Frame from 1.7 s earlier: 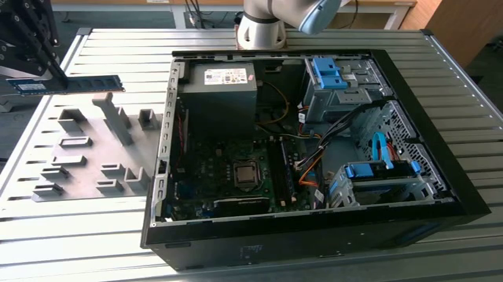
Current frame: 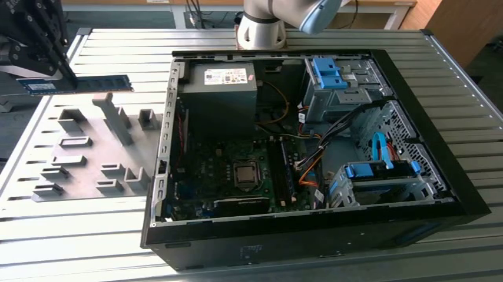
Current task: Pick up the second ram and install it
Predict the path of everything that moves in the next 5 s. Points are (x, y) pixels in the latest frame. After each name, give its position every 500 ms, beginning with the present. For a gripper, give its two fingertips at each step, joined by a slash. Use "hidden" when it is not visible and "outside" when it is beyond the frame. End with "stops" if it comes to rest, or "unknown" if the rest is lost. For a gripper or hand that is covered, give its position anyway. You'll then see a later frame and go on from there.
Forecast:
blue RAM stick: (75, 85) (81, 85) (86, 85) (91, 85) (97, 84) (102, 84) (106, 84) (111, 84) (115, 84) (119, 84) (123, 84)
gripper: (71, 93)/(70, 95) (77, 93)/(76, 95) (82, 93)/(81, 95) (86, 92)/(86, 95) (93, 92)/(92, 94) (97, 92)/(96, 94) (101, 92)/(100, 94) (105, 92)/(104, 94) (109, 92)/(108, 94) (113, 92)/(112, 94) (117, 91)/(116, 94)

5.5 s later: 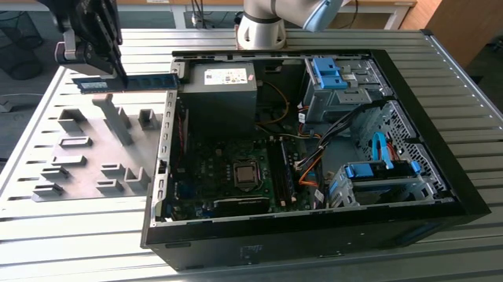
blue RAM stick: (127, 84) (130, 83) (134, 83) (138, 83) (144, 83) (150, 83) (154, 83) (159, 83) (164, 82) (168, 82) (172, 82)
gripper: (121, 91)/(120, 94) (124, 91)/(124, 93) (128, 91)/(127, 93) (132, 91)/(131, 93) (138, 91)/(138, 93) (143, 91)/(142, 93) (147, 90)/(147, 93) (152, 90)/(152, 92) (157, 90)/(156, 92) (161, 90)/(161, 92) (165, 90)/(165, 92)

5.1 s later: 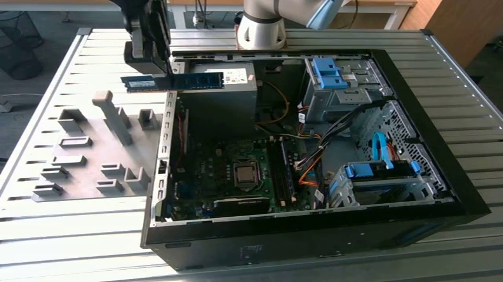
blue RAM stick: (173, 82) (177, 82) (181, 82) (185, 81) (189, 81) (192, 81) (196, 81) (198, 81) (202, 81) (206, 81) (212, 81)
gripper: (166, 90)/(166, 92) (170, 90)/(170, 92) (174, 90)/(174, 92) (177, 89)/(177, 92) (181, 89)/(181, 91) (184, 89)/(184, 91) (188, 89)/(188, 91) (191, 89)/(191, 91) (195, 89)/(195, 91) (199, 89)/(199, 91) (204, 89)/(204, 91)

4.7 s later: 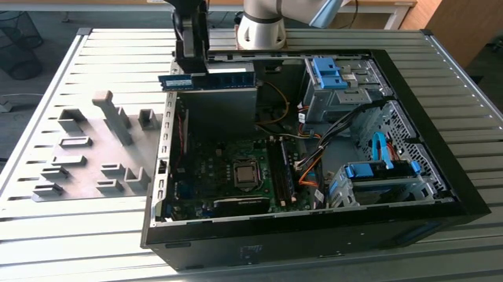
blue RAM stick: (207, 81) (214, 81) (220, 81) (225, 81) (230, 81) (234, 81) (237, 81) (239, 81) (246, 81) (254, 80) (262, 80)
gripper: (201, 89)/(201, 91) (207, 88)/(207, 91) (212, 88)/(212, 90) (217, 88)/(217, 90) (222, 88)/(222, 90) (227, 88)/(227, 90) (230, 88)/(230, 90) (231, 88)/(231, 90) (240, 87)/(240, 89) (250, 87)/(251, 89) (259, 87)/(260, 89)

